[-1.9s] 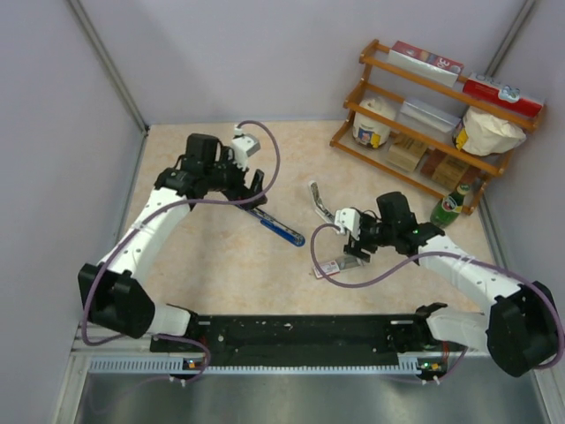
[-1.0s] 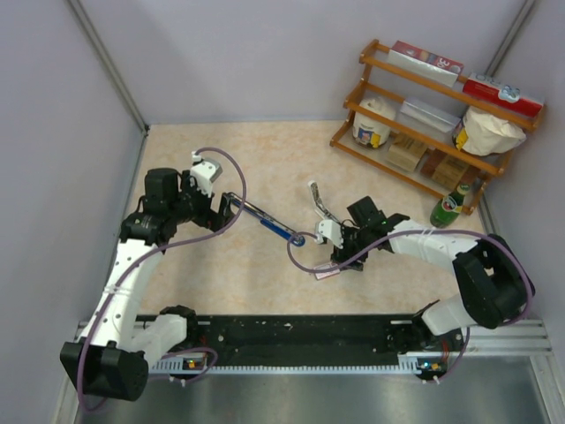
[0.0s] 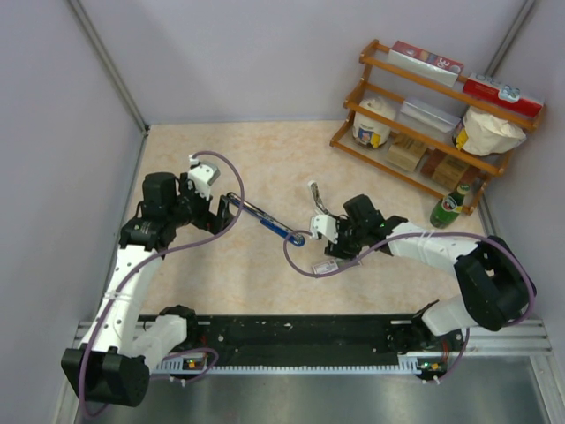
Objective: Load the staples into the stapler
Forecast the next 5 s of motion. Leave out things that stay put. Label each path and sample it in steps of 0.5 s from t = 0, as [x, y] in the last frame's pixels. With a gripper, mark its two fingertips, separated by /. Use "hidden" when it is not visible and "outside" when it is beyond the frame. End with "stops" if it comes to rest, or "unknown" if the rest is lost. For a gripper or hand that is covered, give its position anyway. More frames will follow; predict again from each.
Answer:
robot's right gripper: [336, 255]/[338, 236] [337, 260]/[338, 242] [339, 264]/[339, 246] [336, 261]/[336, 249] [336, 258]/[336, 253] [337, 254]/[336, 252] [338, 262]/[338, 248] [338, 259]/[338, 252] [338, 258]/[338, 253] [342, 247]/[342, 242] [340, 259]/[340, 250]

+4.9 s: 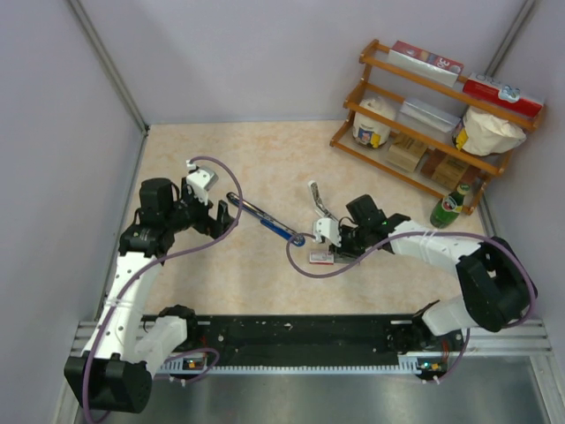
white and grey staple box: [335, 258] [334, 258] [334, 258] [333, 258] [333, 258] [334, 265] [339, 273] [341, 277] stops
robot's left gripper: [214, 205]/[237, 221] [214, 206]/[237, 222] [214, 206]/[237, 222] [214, 206]/[237, 222] [216, 206]/[239, 222] [237, 211]/[254, 233] [255, 218]/[266, 245] [255, 218]/[266, 245] [255, 218]/[266, 246] [261, 217]/[269, 248] [307, 210]/[303, 244]
robot's right gripper: [340, 255]/[340, 248] [338, 260]/[339, 249] [337, 260]/[337, 252] [337, 257]/[337, 255] [338, 253]/[338, 251] [338, 255]/[338, 253] [345, 268]/[345, 267] [345, 274]/[345, 272] [346, 277]/[345, 270] [346, 266]/[345, 255] [340, 258]/[338, 250]

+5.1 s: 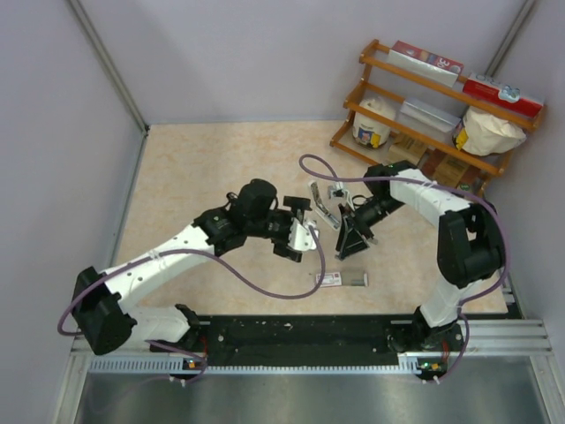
white and grey staple box: [342, 279] [342, 279] [342, 279] [342, 279] [342, 279] [342, 279] [342, 279] [342, 279] [342, 279] [351, 281] [360, 282]
robot's left gripper: [311, 211]/[306, 245] [327, 237]/[319, 259] [332, 247]/[325, 263] [334, 248]/[329, 261] [335, 251]/[331, 261] [334, 254]/[332, 259] [333, 256]/[333, 257] [332, 249]/[327, 265] [318, 261]/[313, 274] [326, 270]/[321, 282] [337, 266]/[332, 283]
robot's right gripper: [340, 257]/[337, 250] [337, 257]/[334, 251] [337, 257]/[334, 251] [336, 257]/[333, 251] [336, 256]/[333, 250] [336, 256]/[333, 250] [336, 256]/[333, 250] [342, 256]/[342, 251] [352, 240]/[355, 233] [358, 232]/[361, 225] [361, 232]/[365, 226]

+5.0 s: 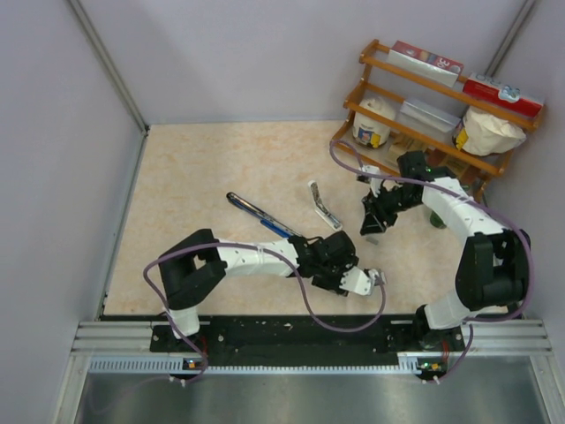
robot's left gripper: [337, 264]/[331, 282] [339, 252]/[335, 272] [294, 218]/[296, 243] [252, 221]/[261, 249] [230, 223]/[245, 248] [230, 224]/[246, 249] stops
robot's right gripper: [361, 233]/[365, 226] [367, 233]/[372, 226] [370, 241]/[376, 231] [352, 253]/[354, 241] [340, 270]/[339, 257] [338, 273]/[337, 260] [335, 273]/[334, 262] [334, 268]/[334, 263] [336, 270]/[335, 262] [342, 271]/[342, 259] [342, 269]/[342, 259]

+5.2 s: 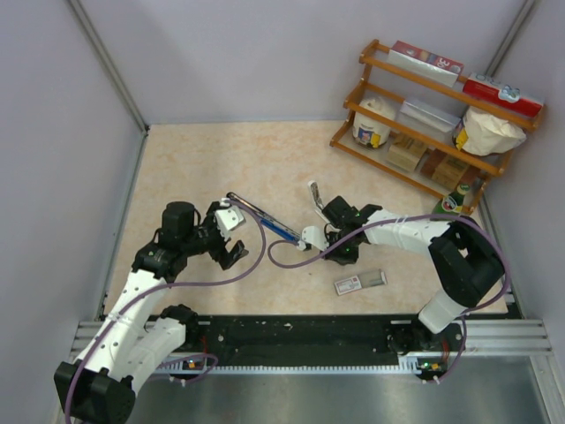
small silver staple strip: hidden hidden [332, 257] [331, 260] hidden hidden hidden hidden hidden hidden [323, 237]
robot's left gripper: [233, 226]/[248, 252] [239, 228]/[252, 255] [287, 233]/[285, 266] [322, 236]/[312, 260] [330, 241]/[321, 256] [331, 249]/[325, 258] [331, 250]/[329, 253] [331, 252]/[330, 253] [321, 246]/[321, 248] [316, 233]/[316, 234] [323, 247]/[324, 248]
robot's right gripper: [341, 264]/[341, 260] [340, 269]/[340, 267] [335, 259]/[335, 257] [334, 261]/[334, 260] [334, 260]/[333, 259] [334, 259]/[333, 258] [334, 260]/[334, 259] [335, 261]/[334, 258] [344, 251]/[342, 245] [364, 245]/[366, 230] [354, 241]/[359, 216]

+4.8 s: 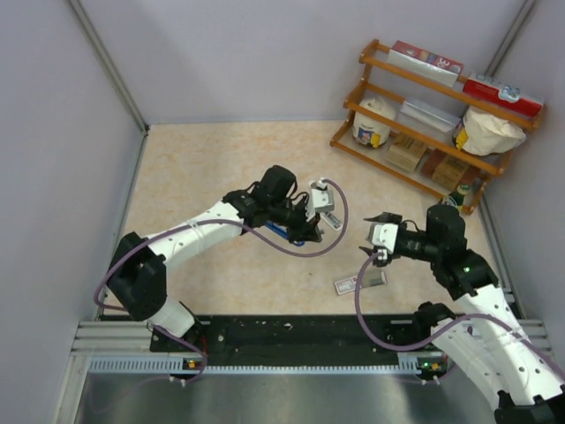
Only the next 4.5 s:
small silver staple strip: [321, 232] [326, 246] [328, 254] [329, 258] [331, 261] stops
robot's left gripper: [321, 239]/[321, 240] [327, 257]/[326, 258] [327, 264]/[327, 264] [329, 267]/[328, 268] [329, 270]/[328, 271] stops
robot's right gripper: [359, 245]/[364, 221] [345, 255]/[344, 235] [338, 259]/[335, 246] [335, 257]/[333, 247] [334, 259]/[333, 250] [335, 262]/[333, 253] [333, 263]/[332, 256] stops

